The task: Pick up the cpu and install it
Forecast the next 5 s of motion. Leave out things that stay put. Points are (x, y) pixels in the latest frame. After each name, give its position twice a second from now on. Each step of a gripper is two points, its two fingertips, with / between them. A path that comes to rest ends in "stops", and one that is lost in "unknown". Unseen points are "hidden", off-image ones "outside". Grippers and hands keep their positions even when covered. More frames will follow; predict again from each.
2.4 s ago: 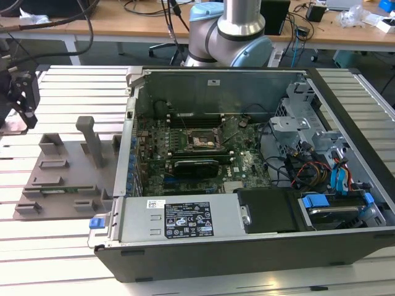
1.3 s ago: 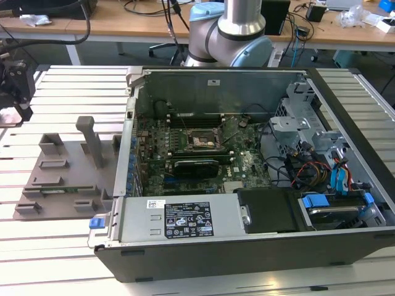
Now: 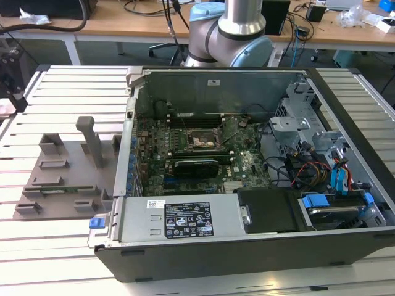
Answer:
square silver CPU: (3, 109) (2, 106) (1, 103) (0, 99) (0, 93) (5, 91) (12, 91) (19, 91) (26, 91) (31, 91) (37, 91)
gripper: (33, 122)/(6, 124) (31, 119)/(4, 121) (30, 117)/(3, 119) (28, 114)/(0, 116) (25, 108)/outside (35, 107)/(6, 109) (42, 107)/(14, 109) (48, 107)/(20, 109) (54, 107)/(26, 109) (59, 107)/(32, 109) (64, 107)/(36, 108)

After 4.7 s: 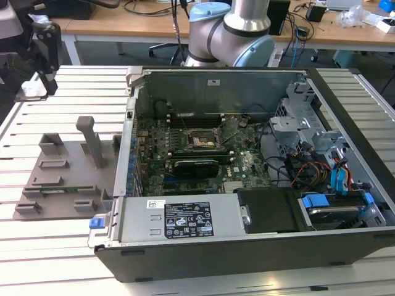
square silver CPU: (33, 91) (40, 91) (46, 91) (52, 91) (58, 91) (65, 91) (75, 90) (85, 90) (95, 90) (101, 90) (108, 90)
gripper: (62, 107)/(34, 108) (65, 106)/(38, 108) (73, 106)/(46, 108) (79, 106)/(52, 108) (85, 106)/(58, 108) (90, 106)/(64, 108) (99, 106)/(73, 107) (107, 105)/(81, 107) (117, 105)/(90, 107) (123, 105)/(97, 107) (130, 105)/(104, 107)

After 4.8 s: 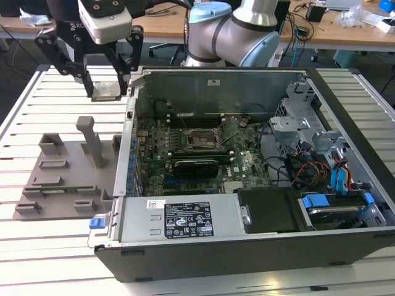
square silver CPU: (106, 90) (112, 91) (117, 92) (121, 94) (125, 96) (131, 100) (139, 104) (147, 106) (155, 107) (162, 109) (164, 110)
gripper: (128, 105)/(102, 107) (133, 105)/(107, 107) (137, 107)/(112, 108) (141, 108)/(115, 110) (144, 110)/(118, 112) (146, 112)/(121, 114) (154, 116)/(129, 117) (165, 116)/(141, 118) (171, 118)/(148, 119) (175, 119)/(152, 120) (177, 120)/(155, 122)

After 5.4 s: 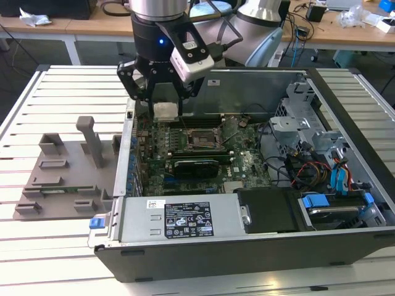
square silver CPU: (165, 112) (167, 113) (168, 115) (169, 116) (170, 118) (171, 119) (173, 121) (176, 123) (179, 125) (183, 126) (187, 127)
gripper: (179, 121)/(156, 123) (180, 123)/(157, 124) (180, 124)/(158, 125) (181, 125)/(159, 127) (182, 127)/(160, 128) (183, 128)/(161, 130) (185, 130)/(163, 131) (187, 133)/(166, 134) (190, 134)/(169, 136) (193, 136)/(172, 138) (197, 136)/(177, 137)

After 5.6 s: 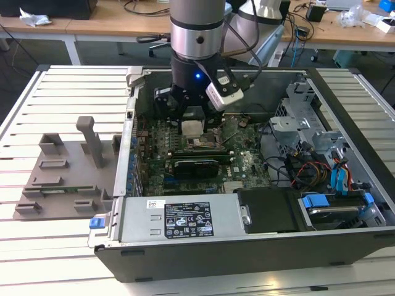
square silver CPU: (192, 128) (196, 129) (200, 129) (204, 129) (208, 130) (212, 131) (214, 132) (214, 129) stops
gripper: (202, 136)/(182, 137) (206, 136)/(186, 138) (211, 136)/(190, 138) (214, 137)/(194, 138) (217, 137)/(197, 139) (221, 137)/(201, 139) (223, 139)/(204, 140) (222, 135)/(203, 137) stops

